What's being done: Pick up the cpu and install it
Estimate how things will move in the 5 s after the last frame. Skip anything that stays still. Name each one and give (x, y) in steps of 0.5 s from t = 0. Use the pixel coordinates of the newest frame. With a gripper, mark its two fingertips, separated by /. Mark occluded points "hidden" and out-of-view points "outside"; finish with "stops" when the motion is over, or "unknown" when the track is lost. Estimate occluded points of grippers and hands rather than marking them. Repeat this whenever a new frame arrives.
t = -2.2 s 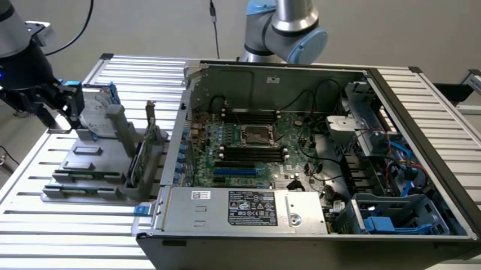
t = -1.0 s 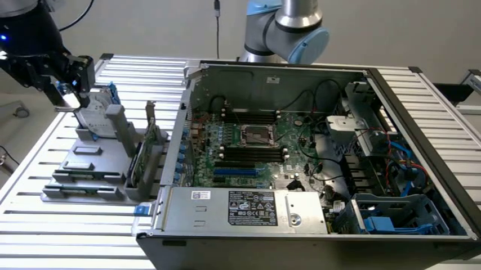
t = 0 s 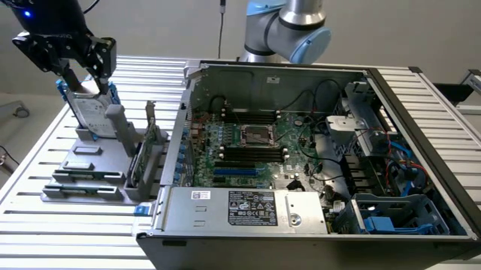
square silver CPU chip: (88, 90) (99, 88) (111, 86) (124, 85) (137, 85) (150, 84) (163, 83) (177, 83) (191, 83) (204, 83) (217, 84)
gripper: (104, 92)/(79, 90) (116, 89)/(91, 88) (128, 88)/(103, 86) (141, 87)/(115, 85) (153, 86)/(127, 84) (166, 86)/(140, 83) (178, 85)/(153, 83) (191, 85)/(166, 83) (204, 85)/(180, 83) (217, 86)/(193, 84) (229, 86)/(206, 84)

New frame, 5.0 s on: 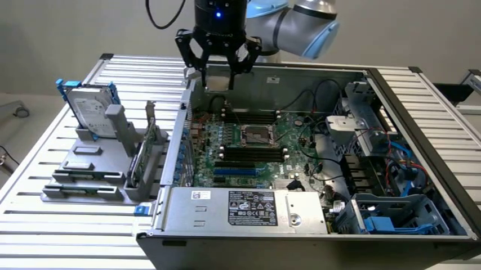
square silver CPU chip: (217, 84) (227, 85) (237, 87) (247, 88) (257, 89) (260, 92) stops
gripper: (229, 86)/(206, 84) (241, 87)/(218, 85) (251, 88)/(230, 86) (262, 89)/(240, 87) (267, 91)/(247, 89) (271, 94)/(251, 92) stops

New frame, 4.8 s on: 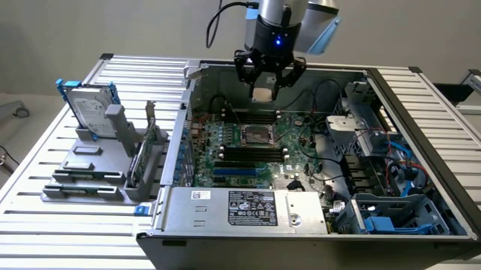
gripper: (272, 97)/(252, 95) (273, 98)/(253, 95) (273, 98)/(253, 94) (274, 99)/(254, 94) (274, 100)/(255, 94) (274, 101)/(256, 94) (275, 102)/(257, 94) (275, 103)/(258, 94) (275, 104)/(259, 95) (275, 106)/(260, 95) (274, 108)/(261, 97)

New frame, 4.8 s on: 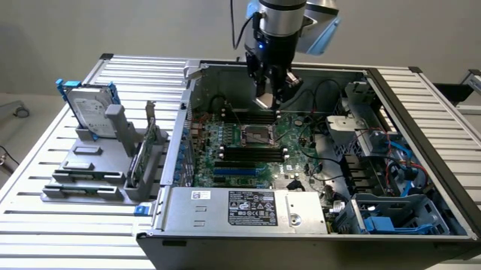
square silver CPU chip: (265, 101) (266, 104) (266, 106) (266, 108) (265, 109) (265, 109) (264, 110) (264, 110) (262, 110) (259, 112) (258, 112)
gripper: (275, 107)/(261, 96) (274, 110)/(262, 99) (274, 113)/(263, 101) (273, 114)/(264, 102) (272, 115)/(264, 102) (271, 116)/(264, 103) (270, 116)/(264, 103) (268, 117)/(264, 103) (267, 118)/(263, 104) (261, 119)/(259, 105) (260, 120)/(258, 107)

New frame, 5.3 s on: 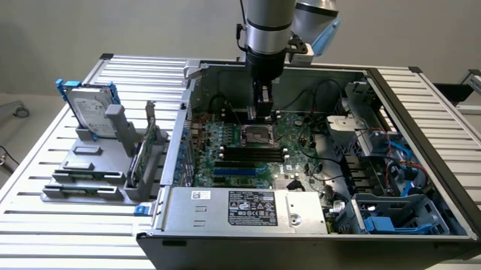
square silver CPU chip: (258, 113) (258, 113) (258, 113) (258, 114) (258, 116) (258, 118) (257, 120) (257, 123) (257, 125) stops
gripper: (260, 120)/(258, 107) (260, 120)/(258, 107) (260, 120)/(258, 107) (260, 121)/(258, 108) (259, 124)/(259, 110) (260, 126)/(259, 113) (260, 128)/(259, 115) (259, 130)/(258, 117) (259, 132)/(258, 119) (259, 133)/(258, 120) (258, 136)/(258, 123)

